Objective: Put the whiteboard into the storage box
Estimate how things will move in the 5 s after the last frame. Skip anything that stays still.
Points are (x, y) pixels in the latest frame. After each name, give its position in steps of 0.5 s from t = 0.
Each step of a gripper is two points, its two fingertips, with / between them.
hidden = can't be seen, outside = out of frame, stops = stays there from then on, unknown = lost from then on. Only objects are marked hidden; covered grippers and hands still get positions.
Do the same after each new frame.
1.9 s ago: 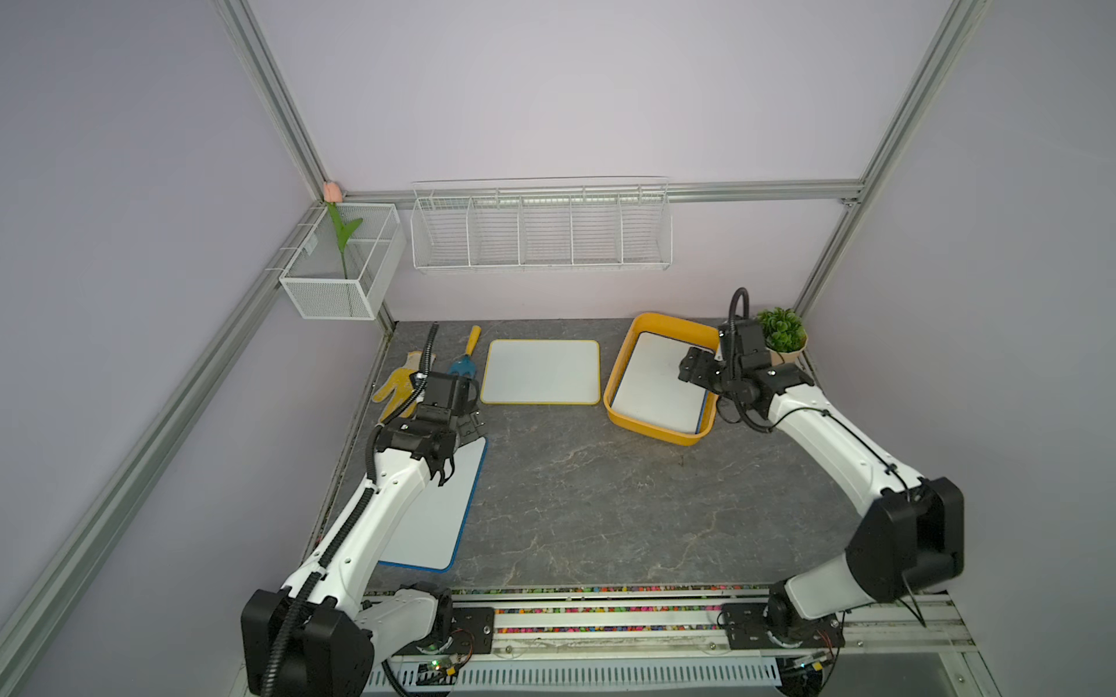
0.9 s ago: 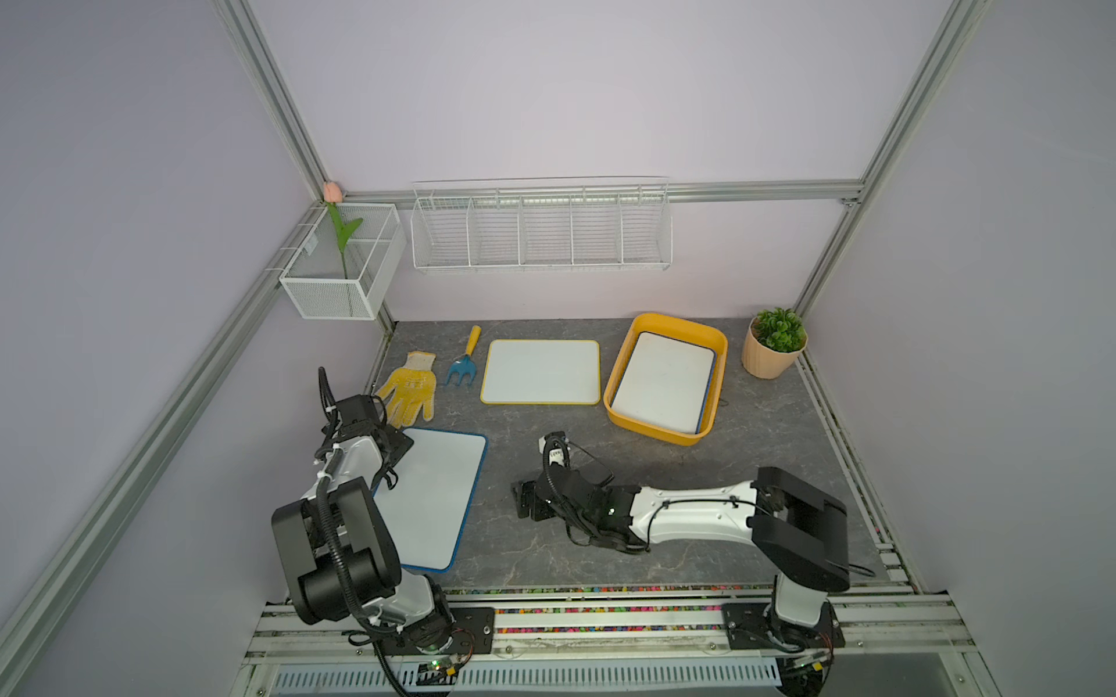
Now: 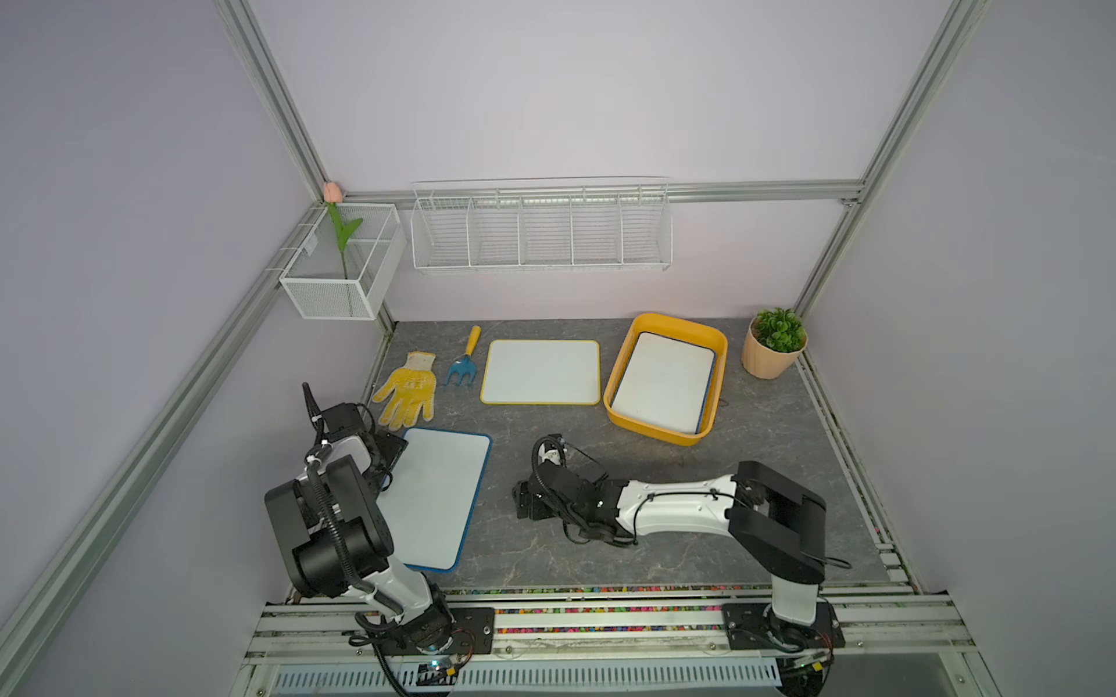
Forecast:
blue-framed whiteboard: (431, 497) (462, 497) (473, 498) (485, 484) (511, 469) stops
robot's left gripper: (378, 486)/(399, 451) (418, 478)/(436, 444) (439, 472)/(459, 440) (444, 467)/(468, 438) (459, 469)/(485, 442) (460, 490)/(491, 464) (456, 490)/(493, 464) (460, 487)/(494, 466) stops
robot's right gripper: (515, 489)/(551, 485) (510, 495)/(544, 497) (502, 488)/(534, 496) (510, 462)/(540, 474) (524, 436)/(554, 443) (549, 449)/(582, 446) (533, 458)/(568, 454) (519, 455)/(553, 452) (518, 432)/(546, 442) (525, 430)/(549, 448) (530, 433)/(551, 458)

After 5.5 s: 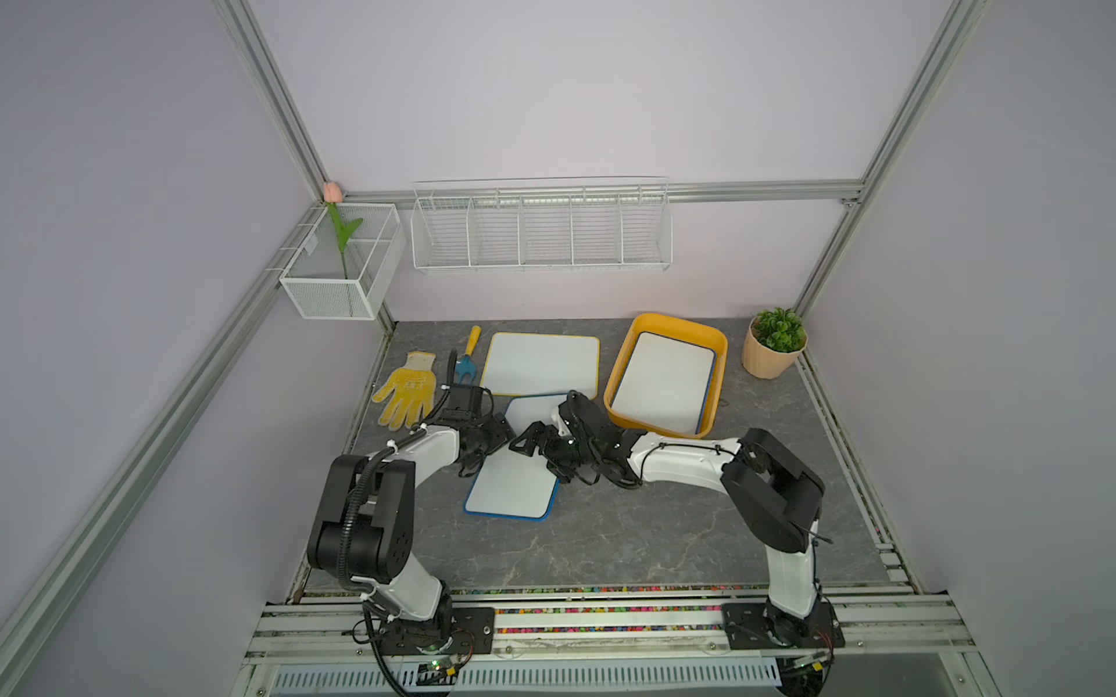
blue-framed whiteboard: (523, 455) (534, 451) (530, 448) (534, 447) (568, 430) (652, 376) (660, 359) (668, 342) (666, 359) (665, 373) (666, 380)
robot's left gripper: (485, 454)/(512, 434) (492, 452)/(518, 433) (493, 452)/(519, 433) (488, 461)/(515, 441) (478, 444)/(518, 427) (520, 388)/(566, 391) (532, 385)/(577, 394) (532, 391)/(576, 401) (533, 394)/(576, 404) (526, 393)/(570, 401) (522, 396)/(567, 401)
robot's right gripper: (511, 445)/(535, 465) (524, 438)/(553, 457) (541, 446)/(552, 454) (548, 449)/(550, 450) (584, 430)/(585, 431) (684, 375)/(685, 376) (691, 342)/(691, 343) (686, 344)/(687, 345) (683, 366)/(684, 367) (674, 360)/(688, 377) (687, 379)/(715, 397)

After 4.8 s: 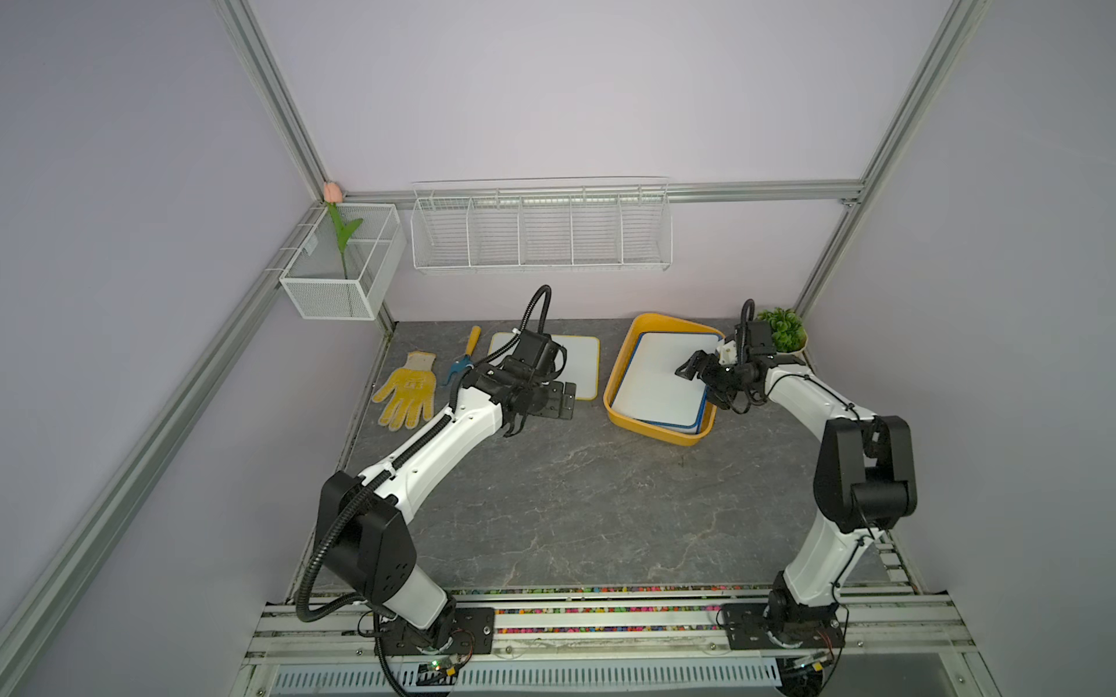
robot's left gripper: (523, 394)/(568, 401) (517, 404)/(562, 404) (489, 431)/(527, 409) (481, 386)/(517, 367) (481, 373)/(517, 363) (479, 373)/(515, 364) (483, 364)/(518, 356) (484, 358)/(517, 348) (487, 357)/(519, 345) (487, 365)/(518, 352) (487, 370)/(516, 354)
robot's right gripper: (677, 372)/(701, 393) (703, 376)/(737, 389) (603, 385)/(636, 372) (557, 366)/(589, 359) (555, 386)/(587, 391) (577, 392)/(609, 397) (566, 371)/(597, 377) (574, 368)/(604, 377) stops

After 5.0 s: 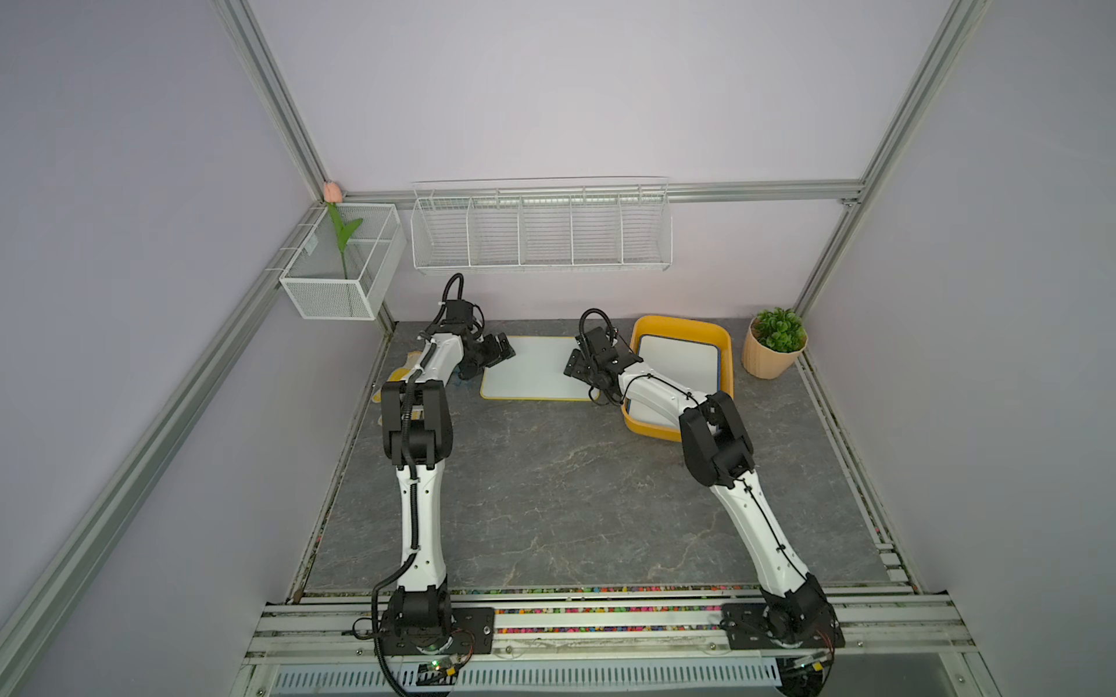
yellow-framed whiteboard: (541, 368) (541, 382) (539, 411) (537, 441) (535, 444) (533, 448) (532, 452) (533, 456) (525, 457) (509, 456) (497, 456)
robot's left gripper: (487, 370)/(516, 354) (485, 389)/(516, 371) (479, 422)/(512, 403) (471, 469)/(507, 446) (469, 491)/(503, 464) (468, 480)/(497, 448) (465, 471)/(491, 439) (469, 487)/(495, 454) (469, 483)/(492, 449) (470, 477)/(488, 441) (501, 442)/(509, 410)
robot's right gripper: (572, 364)/(600, 376) (574, 374)/(602, 385) (569, 395)/(600, 403) (558, 416)/(592, 420) (555, 432)/(589, 433) (558, 435)/(592, 436) (558, 435)/(593, 437) (558, 436)/(593, 437) (559, 438)/(593, 436) (559, 436)/(593, 436) (517, 464)/(551, 461)

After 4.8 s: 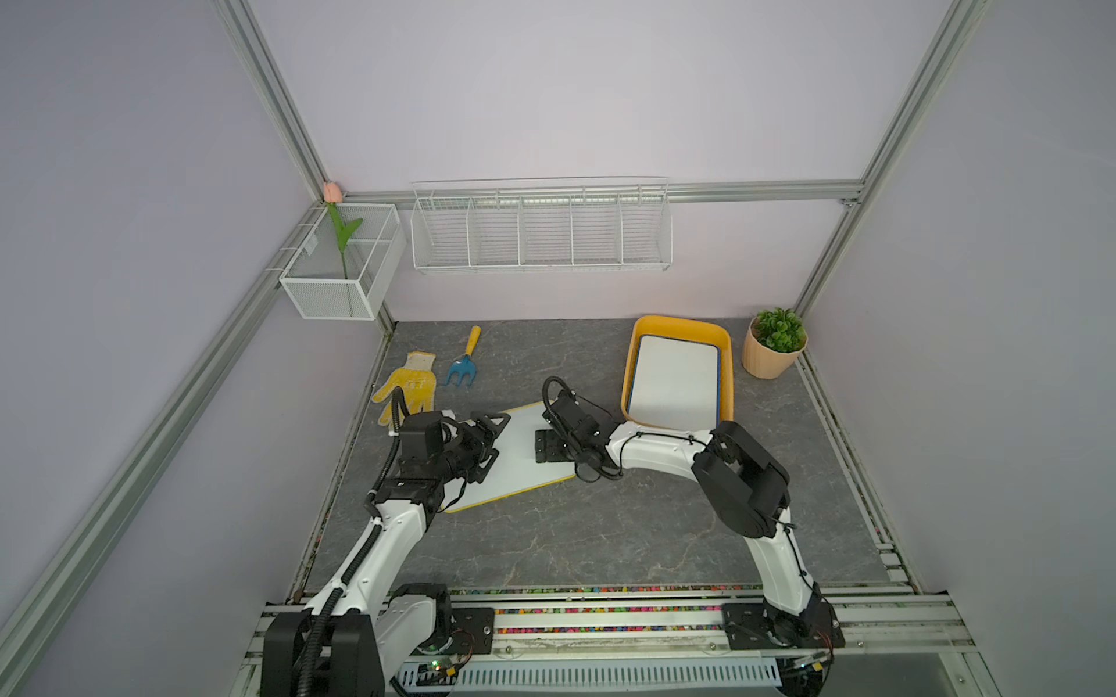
yellow-framed whiteboard: (500, 455) (492, 458) (483, 462) (483, 462) (483, 462) (483, 462) (483, 462) (489, 466) (507, 479) (521, 478) (530, 464)
robot's left gripper: (496, 450)/(507, 417) (483, 440)/(497, 407) (429, 476)/(462, 441) (451, 518)/(472, 473) (463, 522)/(475, 475) (467, 510)/(478, 465) (468, 508)/(479, 464) (466, 510)/(479, 466) (465, 510)/(487, 470) (471, 498)/(497, 462) (483, 470)/(511, 440)
robot's right gripper: (536, 447)/(570, 446) (523, 460)/(555, 459) (537, 460)/(570, 454) (522, 402)/(549, 386) (506, 415)/(529, 396) (506, 420)/(528, 402) (504, 430)/(526, 411) (509, 445)/(530, 425) (526, 473)/(555, 455) (539, 500)/(574, 486) (543, 498)/(579, 488)

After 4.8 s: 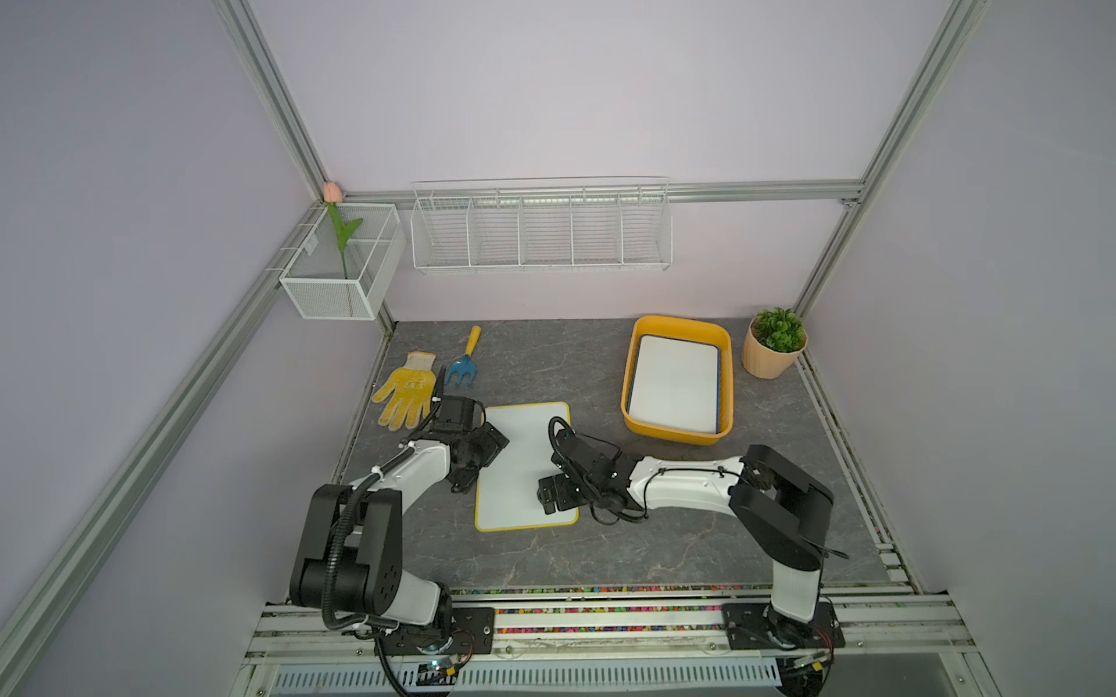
yellow-framed whiteboard: (527, 465) (533, 462) (532, 462) (532, 462) (533, 462) (549, 452) (561, 448) (555, 455) (546, 455) (540, 456) (536, 458)
robot's left gripper: (477, 476)/(504, 443) (482, 474)/(517, 450) (477, 460)/(516, 444) (479, 460)/(518, 448) (491, 458)/(529, 446) (508, 443)/(541, 428) (520, 439)/(546, 420) (528, 460)/(549, 436) (527, 458)/(545, 434) (520, 458)/(541, 432) (515, 459)/(537, 433)
robot's right gripper: (538, 496)/(575, 486) (548, 490)/(584, 479) (558, 472)/(595, 468) (549, 460)/(586, 462) (546, 459)/(582, 461) (558, 453)/(594, 455) (569, 448)/(606, 450) (567, 442)/(603, 445) (550, 441)/(584, 443) (543, 443)/(576, 446) (539, 446)/(570, 450)

